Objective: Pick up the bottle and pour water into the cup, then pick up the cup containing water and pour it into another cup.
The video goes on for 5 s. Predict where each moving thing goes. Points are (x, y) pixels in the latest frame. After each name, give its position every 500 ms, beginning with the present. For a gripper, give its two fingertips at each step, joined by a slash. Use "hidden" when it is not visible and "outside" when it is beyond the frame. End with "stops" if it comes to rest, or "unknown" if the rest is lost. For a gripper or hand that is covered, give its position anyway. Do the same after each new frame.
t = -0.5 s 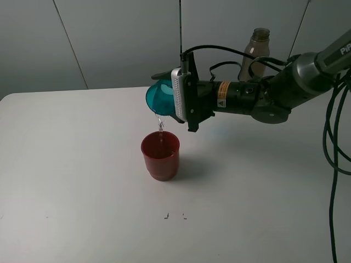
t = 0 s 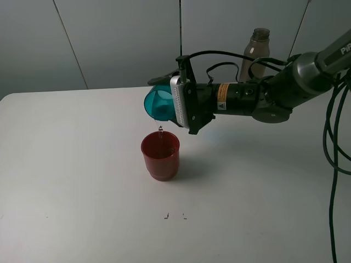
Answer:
teal translucent cup: (161, 102) (161, 101) (161, 99) (161, 98) (161, 97) (160, 99) (172, 93) (195, 87) (203, 99) (204, 105) (205, 106)
black robot gripper: (156, 111)/(148, 83) (155, 110)/(145, 84) (154, 109)/(143, 85) (154, 108)/(142, 86) (155, 108)/(141, 87) (154, 110)/(143, 85) (162, 104)/(163, 80) (178, 93)/(194, 81) (185, 100)/(203, 91) (186, 105)/(205, 97) (187, 107)/(207, 98)

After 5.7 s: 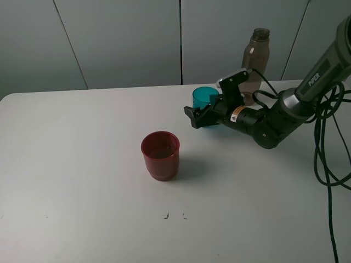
black robot gripper: (184, 109)/(210, 98) (190, 117)/(217, 104) (210, 120)/(235, 106) (233, 116)/(254, 102) outside outside outside outside outside outside outside

